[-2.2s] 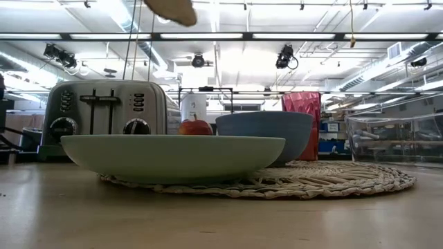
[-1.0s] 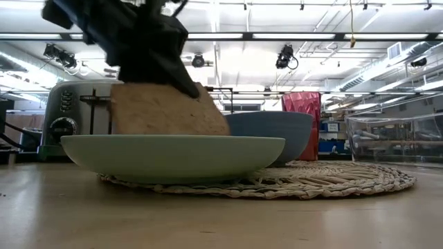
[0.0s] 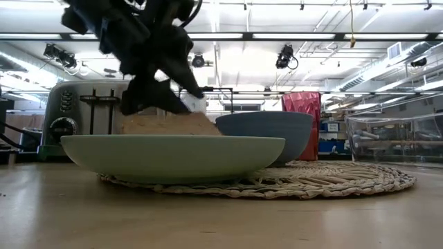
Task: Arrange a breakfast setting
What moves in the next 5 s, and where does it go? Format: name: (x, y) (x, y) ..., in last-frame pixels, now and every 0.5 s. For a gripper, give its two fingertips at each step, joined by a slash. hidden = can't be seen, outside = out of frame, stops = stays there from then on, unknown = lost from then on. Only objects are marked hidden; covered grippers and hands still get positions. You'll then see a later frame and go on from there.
robot's left gripper: (187, 114)/(198, 95) (184, 65)/(192, 34) outside outside outside outside outside outside outside outside outside

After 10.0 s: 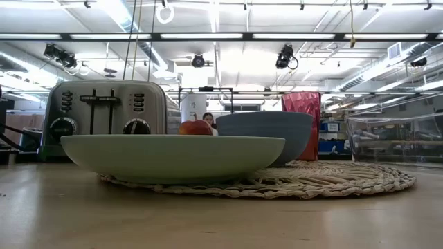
spoon with teal handle: hidden (414, 93) (392, 125) (373, 151) (357, 162) (353, 166) stops
clear plastic bin: (400, 140) (400, 140) (400, 140) (400, 140) (400, 140) (400, 140) (400, 140) (399, 138) (395, 133) (397, 140) (397, 140)
robot's right gripper: outside (382, 28)/(382, 29) (349, 91)/(349, 91) (336, 114)/(336, 115) (323, 118)/(321, 120) (323, 116)/(321, 119) (346, 80)/(344, 85) (346, 90)/(350, 95) (340, 134)/(346, 136) (328, 90)/(334, 94) (333, 110)/(342, 112)

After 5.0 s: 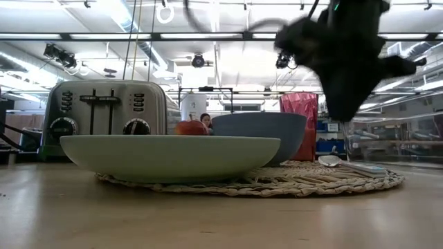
spoon with teal handle: (353, 166) (353, 166) (353, 166) (352, 166) (352, 166) (349, 166) (341, 163) (331, 158) (327, 164) stops
robot's right gripper: (333, 110)/(342, 112) (332, 136)/(354, 136) (336, 154)/(356, 151) (343, 116)/(365, 118) (349, 149)/(372, 149) (356, 161)/(371, 161) (356, 155)/(365, 155) (339, 150)/(346, 150) (334, 151)/(346, 150) (327, 101)/(339, 102) outside

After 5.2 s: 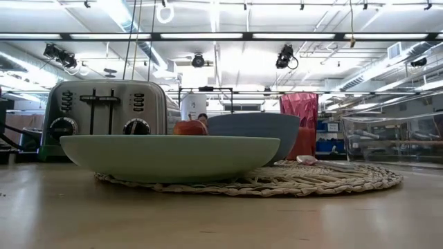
robot's left gripper: outside outside outside outside outside (118, 13)/(116, 10) (116, 45)/(115, 44) (115, 57)/(114, 55) stops
robot's right gripper: outside outside outside outside outside outside outside (348, 41)/(346, 42) (348, 53)/(346, 55) stops

